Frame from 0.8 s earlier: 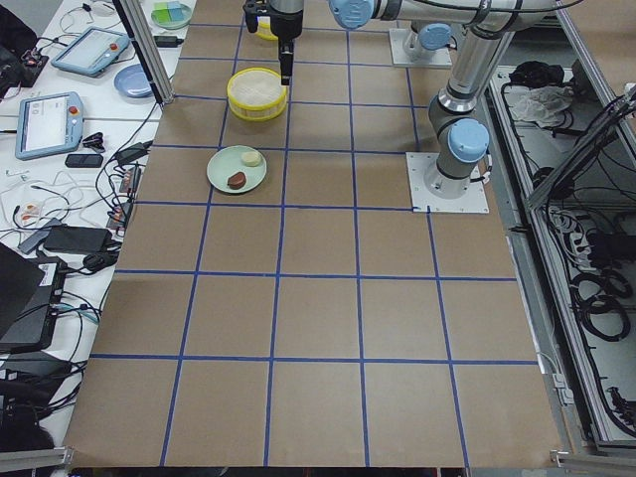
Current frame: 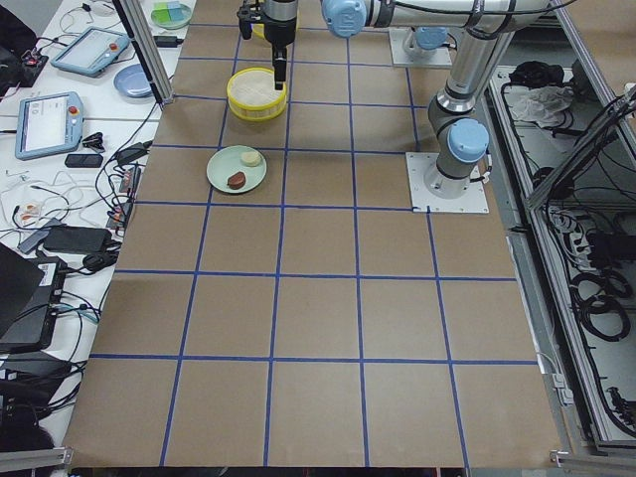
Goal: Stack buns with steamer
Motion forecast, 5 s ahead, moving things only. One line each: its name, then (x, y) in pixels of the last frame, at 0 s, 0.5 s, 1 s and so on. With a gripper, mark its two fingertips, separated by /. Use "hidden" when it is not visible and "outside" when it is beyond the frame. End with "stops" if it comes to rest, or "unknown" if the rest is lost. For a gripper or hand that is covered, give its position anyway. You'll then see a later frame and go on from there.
pale cream bun: (251, 158) (251, 158) (251, 158) (251, 158) (247, 154) (241, 148) (240, 113) (240, 80) (252, 84) hidden hidden
yellow steamer tier: (274, 19) (274, 19) (274, 19) (274, 19) (275, 19) (276, 19) (275, 14) (274, 10) (272, 10) (267, 18) (263, 27)
left gripper: (278, 90)/(280, 80) (264, 116)/(266, 106) (251, 142)/(251, 132) (249, 159)/(249, 149) (246, 159)/(246, 150) (241, 151)/(241, 144) (243, 119)/(240, 111) (245, 88)/(240, 79) (256, 89)/(251, 81) (249, 100)/(246, 91) (241, 112)/(240, 102)

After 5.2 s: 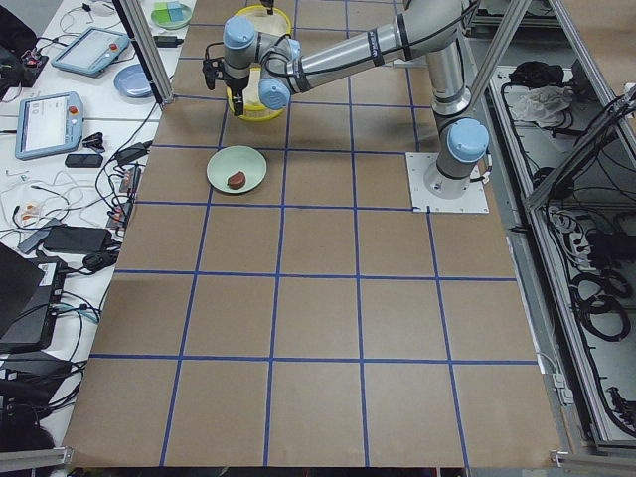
brown bun: (237, 180) (237, 180) (237, 180) (235, 173) (231, 161) (227, 148) (229, 129) (238, 104) (247, 79) (250, 69) (249, 68)
yellow steamer tier: (261, 30) (258, 47) (255, 64) (254, 73) stops
left gripper: (238, 115)/(238, 105) (238, 144)/(238, 133) (238, 172)/(238, 162) (236, 180)/(236, 170) (232, 167)/(232, 157) (227, 153)/(228, 144) (229, 134)/(230, 126) (239, 109)/(239, 101) (249, 84)/(248, 76) (252, 77)/(252, 68) (252, 80)/(254, 71)
right gripper: (270, 15)/(270, 11) (269, 31)/(269, 27) (267, 47)/(268, 43) (267, 56)/(267, 51) (267, 58)/(268, 53) (267, 60)/(268, 54) (267, 61)/(268, 55) outside outside outside outside

